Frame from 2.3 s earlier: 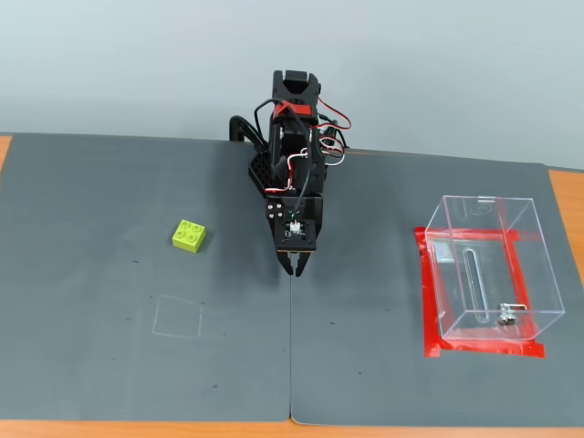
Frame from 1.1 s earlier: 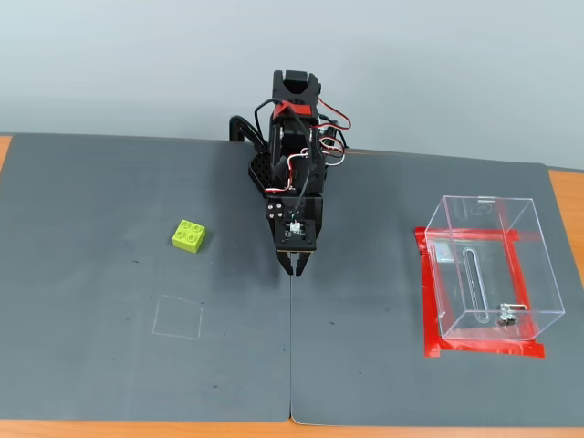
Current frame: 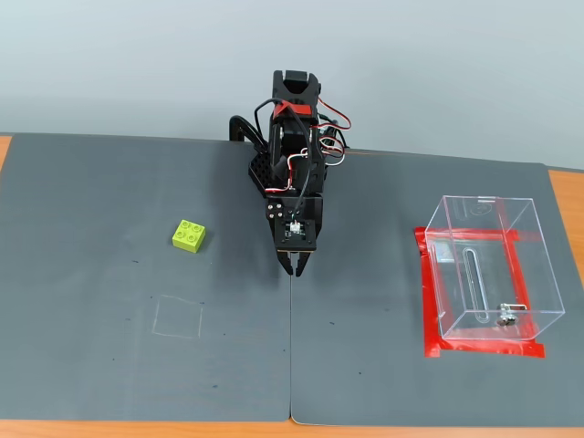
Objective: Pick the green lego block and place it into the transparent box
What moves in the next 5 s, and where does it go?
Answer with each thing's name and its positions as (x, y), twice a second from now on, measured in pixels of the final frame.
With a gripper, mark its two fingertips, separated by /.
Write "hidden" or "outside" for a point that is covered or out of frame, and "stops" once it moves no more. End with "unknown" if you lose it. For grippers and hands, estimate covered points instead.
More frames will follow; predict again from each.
gripper: (291, 275)/(291, 275) (291, 275)/(291, 275) (291, 275)/(291, 275) (293, 263)/(292, 263) (295, 261)/(294, 261) (243, 238)/(243, 237) (196, 204)/(187, 194) (186, 219)/(173, 208) (175, 233)/(156, 225) (193, 238)/(150, 228) (206, 241)/(163, 234)

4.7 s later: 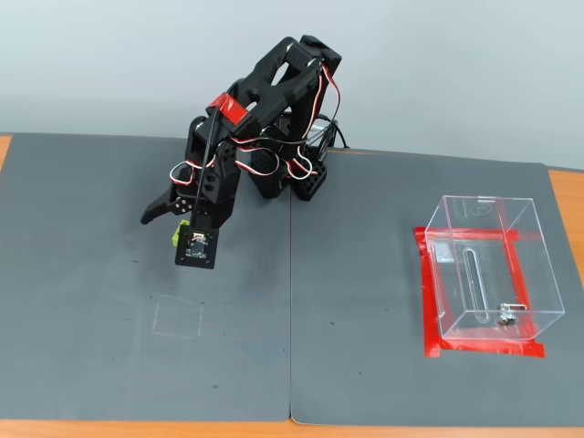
green lego block: (189, 235) (189, 235) (189, 235) (189, 235) (189, 235) (191, 243) (193, 253) (251, 261) (369, 235) (443, 212) (485, 198)
gripper: (201, 242)/(157, 235) (206, 242)/(163, 235) (205, 248)/(162, 240) (205, 248)/(162, 239) (201, 247)/(173, 241) (201, 247)/(185, 243) (200, 255)/(183, 252) (251, 277)/(233, 276) (387, 250)/(377, 254) (461, 207)/(459, 215) (491, 201)/(492, 209)

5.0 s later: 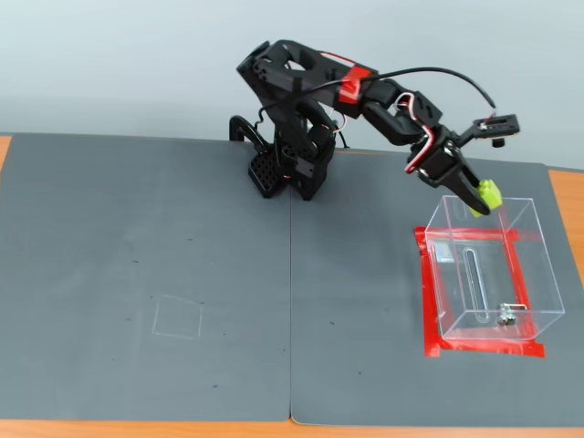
green lego block: (485, 198) (497, 212) (504, 229) (489, 263) (474, 297) (464, 318) stops
gripper: (491, 201)/(492, 209) (507, 223)/(509, 233) (511, 223)/(514, 234) (511, 223)/(516, 242) (510, 226)/(513, 238) (470, 230)/(470, 231) (381, 247)/(381, 247) (321, 276)/(321, 276) (304, 279)/(304, 279) (285, 276)/(285, 276) (278, 275)/(278, 275)

